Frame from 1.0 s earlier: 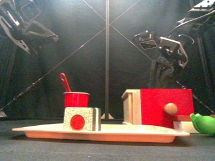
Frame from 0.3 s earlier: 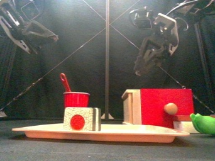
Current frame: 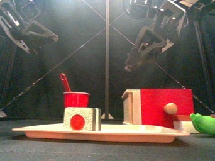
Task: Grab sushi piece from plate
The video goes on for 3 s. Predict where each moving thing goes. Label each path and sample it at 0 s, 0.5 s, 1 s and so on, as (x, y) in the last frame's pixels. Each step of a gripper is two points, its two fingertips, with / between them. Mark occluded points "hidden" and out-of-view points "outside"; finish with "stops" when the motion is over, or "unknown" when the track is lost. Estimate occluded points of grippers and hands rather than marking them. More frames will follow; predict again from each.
right gripper: (126, 69)/(129, 71) (108, 82)/(112, 85) (94, 96)/(101, 99) (91, 102)/(99, 105) (91, 108)/(98, 112) (89, 111)/(97, 114) (88, 113)/(95, 116)

